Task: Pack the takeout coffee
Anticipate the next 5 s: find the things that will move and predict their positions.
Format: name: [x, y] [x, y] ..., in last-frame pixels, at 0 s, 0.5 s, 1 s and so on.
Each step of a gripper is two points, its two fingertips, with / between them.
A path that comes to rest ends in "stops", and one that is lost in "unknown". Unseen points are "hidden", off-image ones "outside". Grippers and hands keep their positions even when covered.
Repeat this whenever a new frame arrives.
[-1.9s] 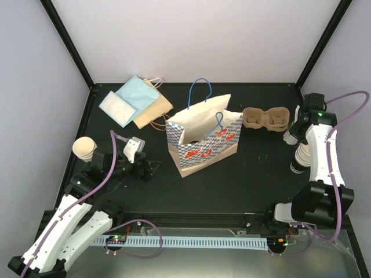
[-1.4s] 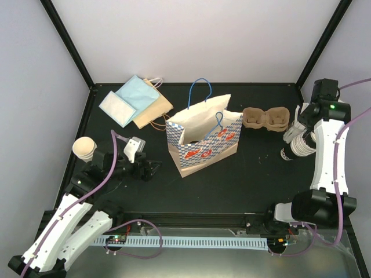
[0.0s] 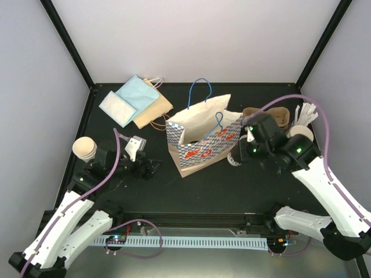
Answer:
black paper coffee cup: [239, 153] [223, 169] [224, 174] [224, 175] [227, 175] stops
left gripper: [162, 161]/[154, 174] [156, 155]/[152, 168] [152, 146]/[151, 160] [152, 142]/[151, 156] [149, 142]/[147, 155] [147, 142]/[143, 156] [144, 146]/[140, 160] [138, 147]/[134, 162] [138, 147]/[134, 162] [141, 147]/[136, 162] [143, 147]/[139, 162]
right gripper: [242, 162]/[239, 143] [224, 179]/[219, 162] [222, 187]/[217, 171] [221, 188]/[216, 171] [223, 186]/[217, 169] [223, 186]/[216, 169] [223, 186]/[216, 169] [222, 186]/[215, 169] [223, 185]/[216, 167] [225, 183]/[219, 165] [227, 181]/[220, 164]

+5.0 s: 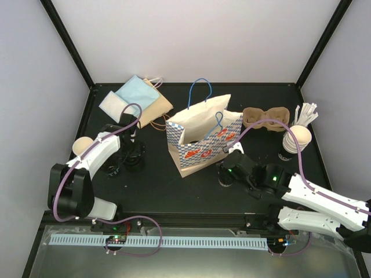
black plastic lid: [133, 158] [133, 158] [133, 156] [134, 156] [150, 166] [178, 184] [212, 182] [227, 177] hidden hidden hidden
left gripper: [143, 147]/[139, 162] [142, 147]/[137, 162] [141, 146]/[137, 161] [142, 146]/[138, 162] [156, 158]/[152, 173] [184, 178]/[178, 193] [219, 176]/[210, 193] [236, 173]/[224, 189] [239, 173]/[227, 188] [239, 172]/[226, 186] [239, 171]/[225, 185]
right gripper: [227, 181]/[220, 164] [227, 181]/[220, 164] [227, 181]/[220, 164] [227, 181]/[220, 164] [227, 180]/[220, 163] [231, 175]/[228, 157] [245, 172]/[243, 154] [256, 174]/[254, 155] [257, 174]/[254, 155] stops

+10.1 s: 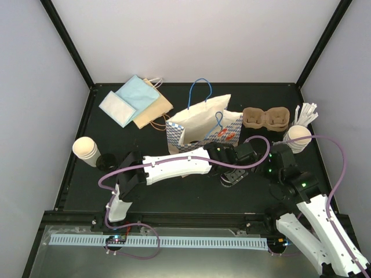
right gripper: [258, 175]/[256, 158] [258, 175]/[256, 158] [258, 175]/[256, 158] [258, 175]/[256, 158] [258, 175]/[256, 158] [258, 175]/[256, 158] [257, 175]/[255, 158] [257, 175]/[255, 158] [258, 175]/[256, 158] [259, 175]/[256, 158] [250, 175]/[249, 157]

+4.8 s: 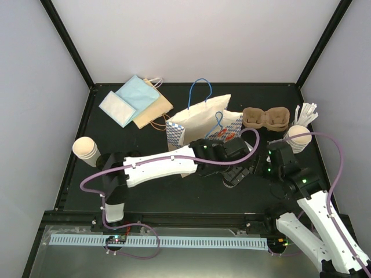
left gripper: [246, 170]/[231, 184] [226, 173]/[215, 187] [218, 185]/[208, 198] [217, 191]/[208, 202] [218, 191]/[208, 203] [218, 191]/[209, 203] [218, 192]/[210, 204] [219, 192]/[210, 204] [219, 187]/[210, 199] [220, 182]/[212, 195] [219, 181]/[211, 194]
right gripper: [256, 175]/[254, 156] [239, 176]/[238, 157] [233, 178]/[231, 159] [229, 179]/[228, 160] [228, 179]/[226, 160] [228, 179]/[225, 160] [227, 178]/[225, 160] [227, 179]/[224, 161] [227, 181]/[223, 163] [228, 183]/[224, 165] [227, 184]/[223, 166]

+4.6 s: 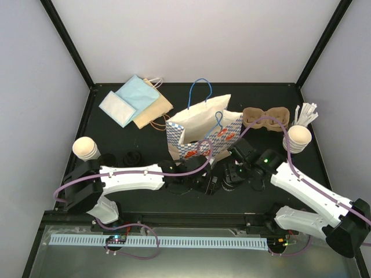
black paper coffee cup: [231, 178] [230, 179] [229, 179] [229, 180] [229, 181] [226, 186] [221, 188] [221, 181] [220, 177] stops
black plastic lid: [232, 174] [232, 175] [231, 175] [230, 175] [230, 177] [227, 182] [222, 184] [222, 177] [221, 173] stops
left gripper: [220, 182]/[212, 195] [219, 181]/[211, 194] [218, 180]/[210, 193] [217, 179]/[209, 192] [216, 180]/[208, 193] [210, 184]/[201, 195] [197, 191]/[187, 201] [192, 193]/[181, 203] [187, 190]/[176, 201] [177, 180]/[167, 193] [163, 157]/[155, 170]
right gripper: [228, 184]/[224, 165] [226, 185]/[223, 166] [225, 186]/[221, 168] [224, 186]/[220, 169] [223, 188]/[220, 170] [224, 193]/[218, 175] [221, 192]/[214, 175] [219, 188]/[212, 172] [216, 187]/[209, 170] [216, 187]/[209, 171] [219, 188]/[211, 171]

